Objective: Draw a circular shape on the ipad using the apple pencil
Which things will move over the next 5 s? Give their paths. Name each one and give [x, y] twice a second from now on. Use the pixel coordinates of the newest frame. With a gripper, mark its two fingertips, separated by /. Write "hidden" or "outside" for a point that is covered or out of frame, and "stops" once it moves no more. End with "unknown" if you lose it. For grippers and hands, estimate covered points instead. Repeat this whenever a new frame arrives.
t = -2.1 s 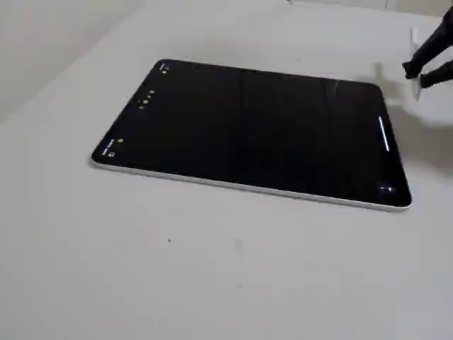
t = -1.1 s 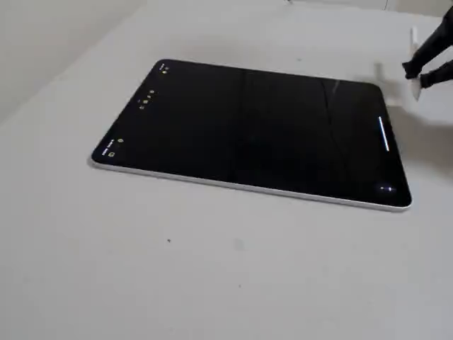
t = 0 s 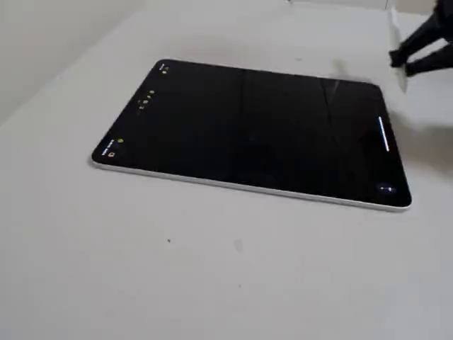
white Apple Pencil: [398, 51] [355, 11] [287, 24] [219, 37] [215, 45] [213, 55] [221, 63] [232, 62] [220, 51] [212, 50] [211, 50]
black robot gripper: [394, 59]/[408, 70] [352, 14]/[353, 21] [285, 36]/[287, 43] [218, 57]/[220, 66] [215, 67]/[217, 75] [214, 80]/[217, 89] [224, 90]/[226, 99] [237, 89]/[240, 96] [223, 76]/[226, 84] [215, 74]/[218, 82] [214, 75]/[217, 83]

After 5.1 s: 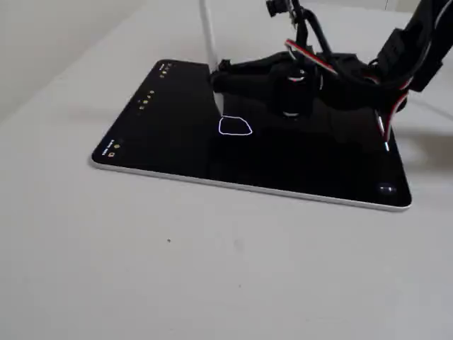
white Apple Pencil: [211, 50] [212, 51] [213, 51] [217, 40] [223, 20] [229, 0] [290, 18] [351, 37] [401, 56] [406, 79] [406, 80]
black robot gripper: [214, 75]/[217, 84] [215, 76]/[218, 85] [216, 77]/[219, 86] [219, 60]/[222, 66] [224, 30]/[226, 33] [229, 0]/[231, 0] [291, 21]/[298, 25] [353, 41]/[366, 50] [404, 63]/[420, 74] [406, 86]/[421, 96] [406, 86]/[421, 96]

